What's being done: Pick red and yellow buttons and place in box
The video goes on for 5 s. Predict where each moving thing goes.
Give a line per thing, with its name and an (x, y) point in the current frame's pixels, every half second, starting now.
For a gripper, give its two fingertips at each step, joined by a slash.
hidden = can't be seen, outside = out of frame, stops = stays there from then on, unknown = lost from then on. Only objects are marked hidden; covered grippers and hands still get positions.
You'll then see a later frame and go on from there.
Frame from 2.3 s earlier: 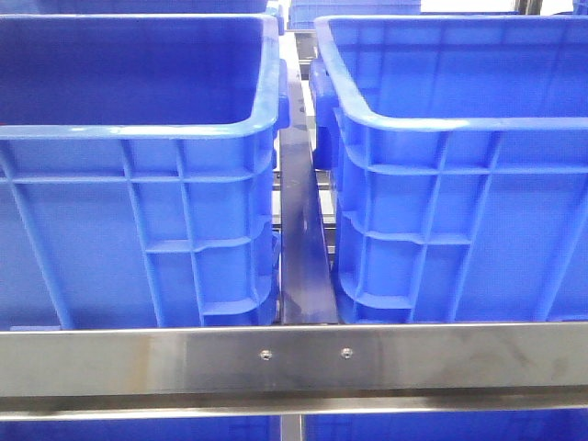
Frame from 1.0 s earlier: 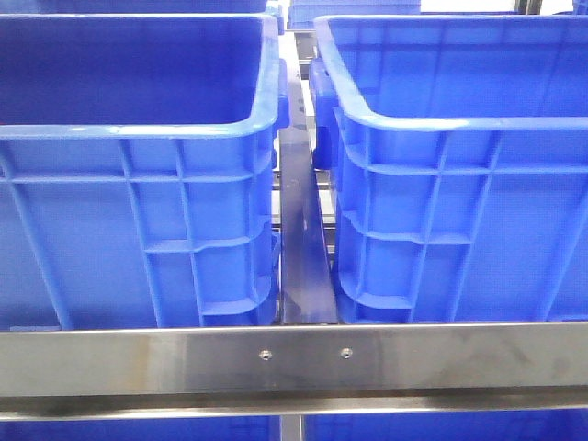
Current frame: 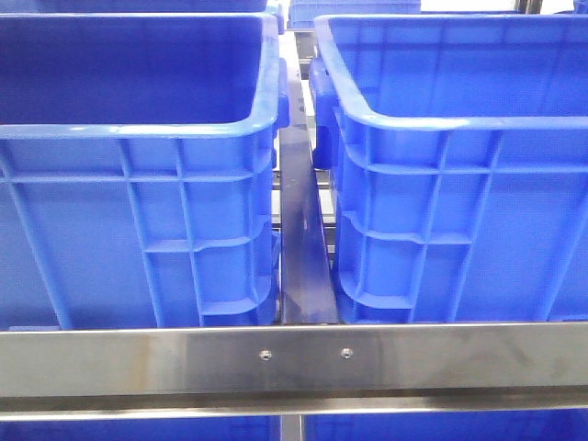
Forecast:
red push button: hidden hidden hidden hidden (2, 96) (22, 26) (149, 16) (222, 7) (281, 1) stops
left gripper: outside outside (0, 152)/(5, 147) (0, 151)/(2, 148) (0, 126)/(0, 120) (5, 58)/(22, 39) (126, 50)/(144, 29) (201, 33)/(217, 15) (262, 20)/(275, 4) stops

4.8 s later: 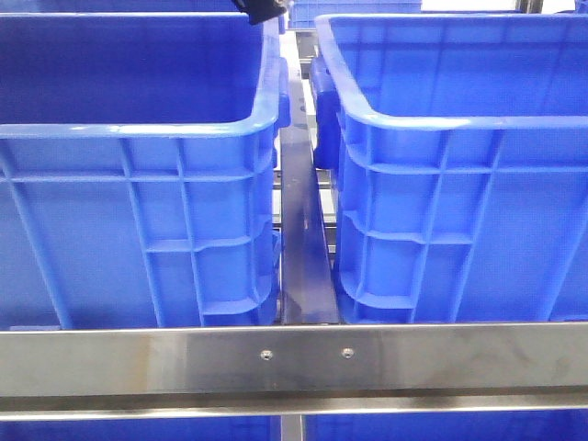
red push button: (281, 1) (281, 1) (281, 1) (281, 1) (281, 1) hidden (455, 8) (474, 49) (469, 110) (462, 124) (461, 126)
left gripper: (262, 20)/(275, 4) (262, 20)/(275, 4) (262, 20)/(275, 4) (262, 20)/(275, 4) (253, 17)/(275, 3) (231, 8)/(276, 0) stops
right gripper: outside outside outside outside outside outside outside outside (447, 83)/(482, 83) (440, 100)/(475, 100) (439, 102)/(474, 102)

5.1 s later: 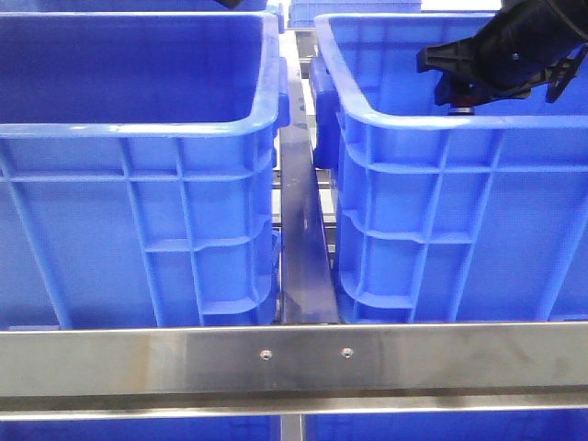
left gripper: (233, 6)/(277, 0) (233, 7)/(277, 0) (232, 8)/(276, 0) (231, 8)/(276, 0) (150, 59)/(206, 52) (68, 109)/(136, 105) (25, 152)/(96, 148) (39, 176)/(96, 172) (43, 172)/(77, 170) (139, 96)/(163, 94) (258, 1)/(274, 0)

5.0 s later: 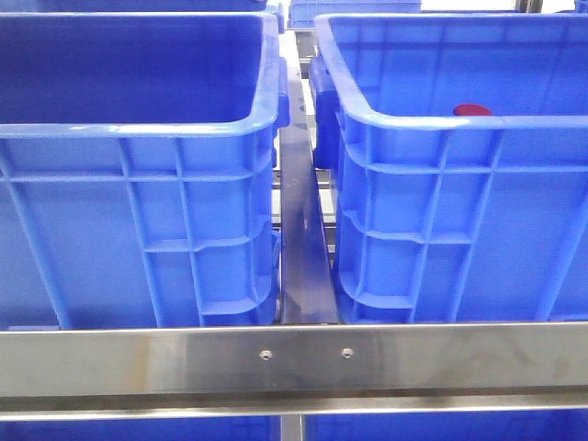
yellow push button: hidden (332, 9) (334, 8) (337, 7) (355, 5) (444, 9) (545, 47) (545, 116) (558, 126) hidden hidden
left gripper: (258, 1)/(274, 0) (306, 48)/(323, 26) (308, 47)/(325, 25) (311, 46)/(328, 23) (295, 35)/(322, 13) (275, 19)/(316, 0) (283, 15)/(323, 0) (287, 14)/(327, 0) (288, 14)/(327, 0) (288, 14)/(327, 0) (296, 8)/(335, 0)
right gripper: outside outside outside (378, 10)/(381, 0) (372, 0)/(367, 0) outside outside (528, 90)/(563, 90) (522, 105)/(578, 104) (539, 61)/(586, 59) outside

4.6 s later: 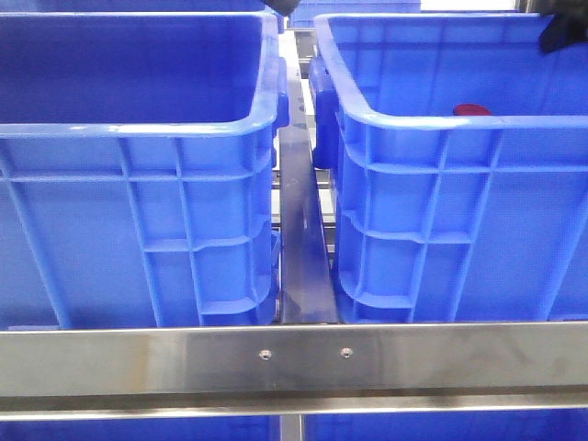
left gripper: (288, 14)/(327, 0) (299, 6)/(337, 0) outside outside outside outside outside outside outside outside outside

